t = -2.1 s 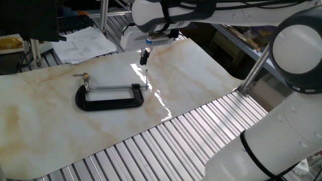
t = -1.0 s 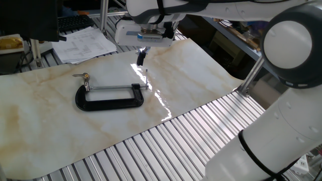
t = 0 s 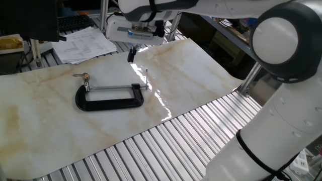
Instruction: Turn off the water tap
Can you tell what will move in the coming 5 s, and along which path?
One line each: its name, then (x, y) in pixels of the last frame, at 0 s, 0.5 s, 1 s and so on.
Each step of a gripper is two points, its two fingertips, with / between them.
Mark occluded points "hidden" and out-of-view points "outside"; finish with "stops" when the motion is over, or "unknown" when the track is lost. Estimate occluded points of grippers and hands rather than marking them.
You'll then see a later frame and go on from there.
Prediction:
gripper: (130, 61)/(130, 61) (130, 61)/(130, 61) (130, 61)/(130, 61) (130, 61)/(130, 61) (129, 61)/(129, 61) (125, 62)/(125, 62) (113, 66)/(113, 66) (105, 69)/(105, 69) (97, 69)/(97, 69) stops

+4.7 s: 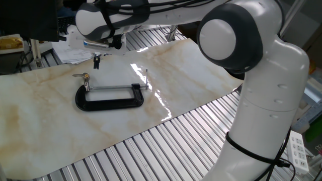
gripper: (97, 68)/(97, 68) (97, 68)/(97, 68) (97, 68)/(97, 68) (86, 71)/(86, 71) (77, 74)/(77, 74) (75, 76)/(75, 76) (74, 77)/(74, 77) (73, 77)/(73, 77) (73, 78)/(73, 78) (73, 77)/(73, 77) (74, 75)/(74, 75)

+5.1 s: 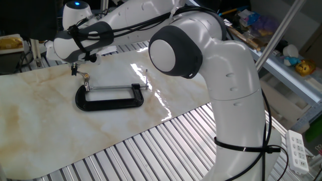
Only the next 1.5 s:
gripper: (74, 74)/(74, 74) (76, 70)/(76, 70) (79, 69)/(79, 69) (82, 68)/(82, 68)

